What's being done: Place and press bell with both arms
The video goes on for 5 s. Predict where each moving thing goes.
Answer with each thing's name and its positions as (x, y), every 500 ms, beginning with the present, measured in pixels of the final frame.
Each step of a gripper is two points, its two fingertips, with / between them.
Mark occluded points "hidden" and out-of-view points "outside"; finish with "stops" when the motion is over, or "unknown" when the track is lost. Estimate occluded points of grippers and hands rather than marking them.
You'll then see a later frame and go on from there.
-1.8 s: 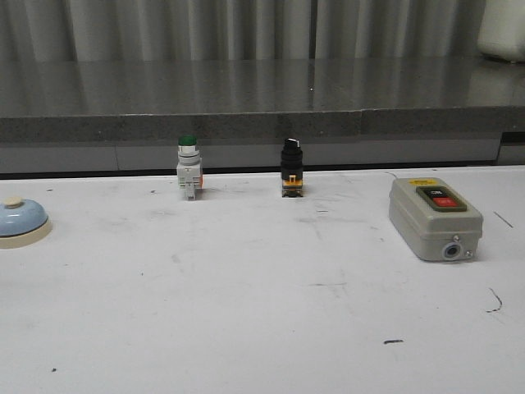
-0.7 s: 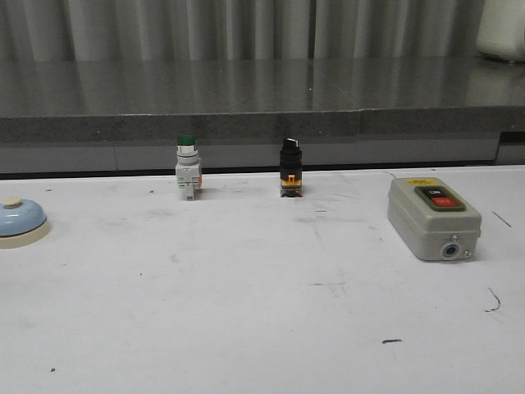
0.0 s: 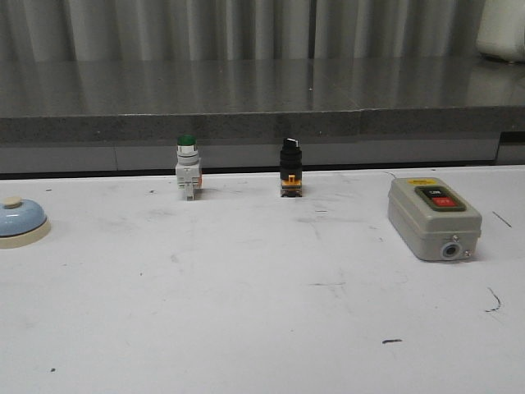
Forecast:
blue bell with cream base: (17, 223) (17, 223) (17, 223) (17, 223) (17, 223) (17, 223) (15, 223) (43, 213) (137, 217) (213, 247) (222, 254)
robot's left gripper: outside outside outside outside outside outside/(36, 203) (2, 234)/(47, 236) (8, 222)/(50, 224) (148, 221)/(187, 233) (197, 249)/(236, 266) (185, 258)/(226, 277)

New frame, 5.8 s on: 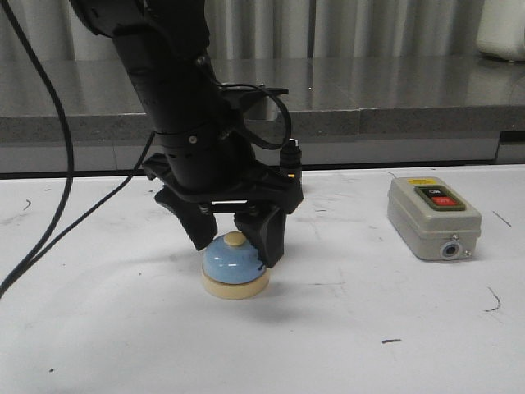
robot's left gripper: (222, 253)/(271, 269) (217, 188)/(269, 198) outside/(35, 28) outside stops
robot's right gripper: outside outside outside outside outside outside outside outside outside (288, 11)/(290, 11) (246, 132)/(246, 132)

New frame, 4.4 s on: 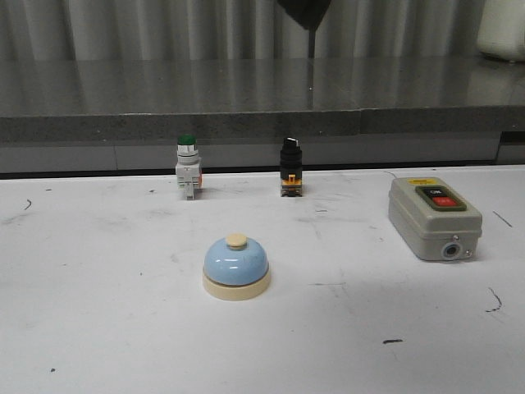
robot's right gripper: outside (252, 117)/(252, 117) (231, 197)/(231, 197) (233, 221)/(233, 221) (326, 61)/(326, 61) outside outside stops

